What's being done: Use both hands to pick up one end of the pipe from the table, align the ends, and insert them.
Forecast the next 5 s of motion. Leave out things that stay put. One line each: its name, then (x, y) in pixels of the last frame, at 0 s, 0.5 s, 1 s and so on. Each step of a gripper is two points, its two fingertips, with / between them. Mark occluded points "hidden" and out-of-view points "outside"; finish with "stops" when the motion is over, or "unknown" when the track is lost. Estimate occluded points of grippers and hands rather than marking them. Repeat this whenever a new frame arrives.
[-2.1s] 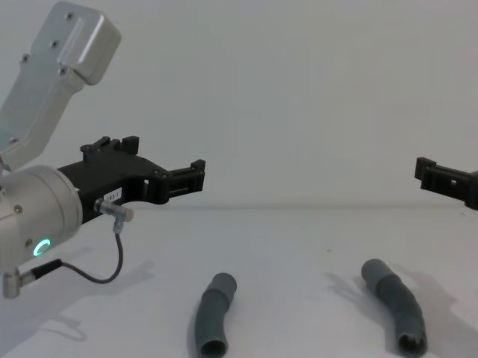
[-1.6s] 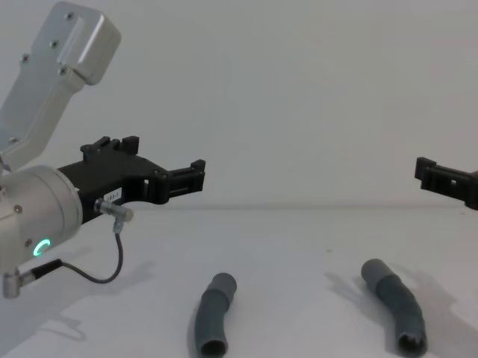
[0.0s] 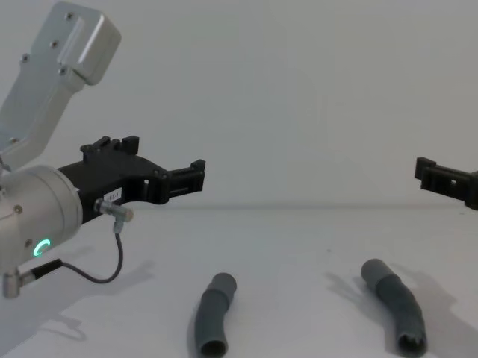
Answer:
robot's left gripper: (138, 142)/(200, 167) (138, 142)/(200, 167) (138, 142)/(200, 167) (138, 142)/(200, 167) (148, 149)/(208, 170) (163, 172)/(221, 187) (186, 207)/(247, 217) (190, 216)/(254, 230) (189, 242)/(254, 257) (195, 276)/(263, 289) (193, 280)/(260, 297)

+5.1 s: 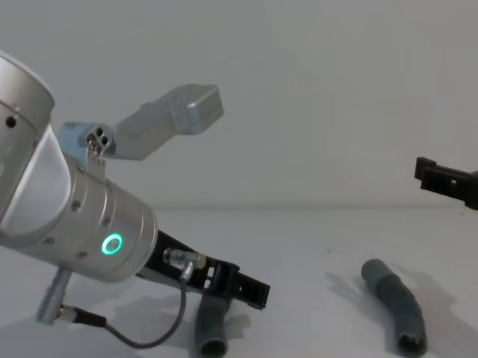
gray hose with white connector: (214, 312) (214, 312) (214, 312) (216, 313) (220, 314) (221, 315) (220, 317) (217, 318) (217, 318) (216, 305) (214, 285)
robot's left gripper: (193, 280)/(260, 299) (195, 289)/(262, 310) (195, 298)/(262, 319) (204, 303)/(252, 318) (207, 305)/(249, 318) (211, 306)/(246, 317) (214, 307)/(242, 316) (216, 308)/(239, 315) (216, 308)/(239, 315) (217, 306)/(239, 313) (214, 278)/(235, 285)

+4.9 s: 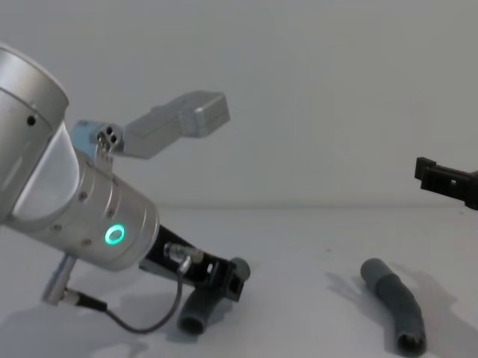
gray hose with white connector: (214, 293) (215, 255) (216, 219) (222, 200) (225, 191) (223, 191) (224, 174) (217, 173) (204, 177) (197, 178) (195, 178)
robot's left gripper: (214, 284)/(235, 291) (216, 246)/(236, 254) (220, 210)/(237, 220) (233, 181)/(246, 194) (235, 189)/(242, 207) (232, 184)/(237, 204) (232, 161)/(235, 183) (228, 163)/(229, 187) (211, 167)/(211, 193) (205, 168)/(205, 194) (204, 168)/(203, 194)

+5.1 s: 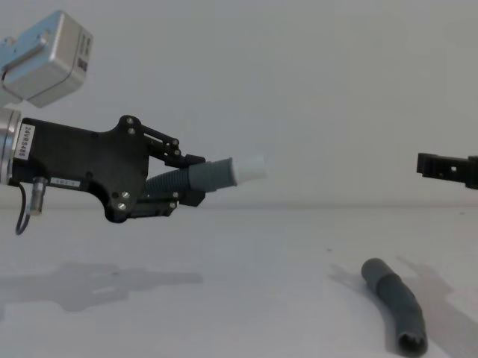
robot's right gripper: (421, 158)/outside (401, 167)/(463, 165) (363, 203)/(422, 199) (349, 238)/(408, 229) (352, 265)/(410, 249) (359, 286)/(417, 269) (362, 292)/(421, 277) (364, 299)/(423, 283) (364, 303)/(418, 287) (376, 300)/(405, 292) (386, 297)/(398, 294)

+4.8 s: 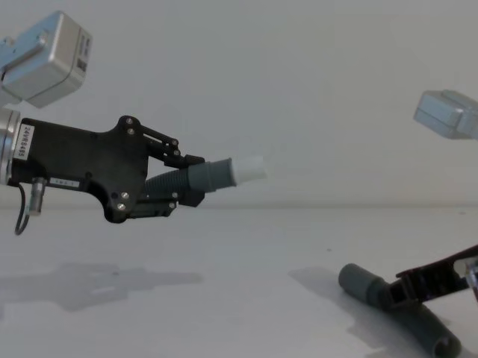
gray hose with socket end: (400, 307) (398, 303) (394, 258) (394, 204) (392, 171) (394, 160) (397, 163) (401, 166) (391, 160) (377, 152) (366, 150)
robot's right gripper: (385, 298)/(398, 294) (384, 293)/(396, 289) (380, 251)/(390, 246) (378, 199)/(387, 191) (378, 164)/(383, 153) (384, 159)/(385, 144) (391, 173)/(386, 156) (391, 177)/(385, 161) (379, 162)/(375, 147) (364, 156)/(361, 141) (352, 154)/(350, 139)

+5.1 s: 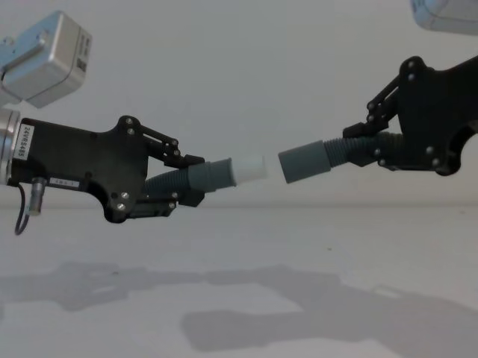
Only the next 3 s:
gray hose with socket end: (364, 150) (352, 148) (346, 149) (341, 153) (336, 154) (331, 162) (327, 172)
robot's right gripper: (351, 155)/(348, 140) (338, 155)/(336, 139) (330, 156)/(328, 141) (328, 161)/(326, 146) (321, 160)/(319, 145) (319, 160)/(317, 145) (317, 180)/(311, 128)

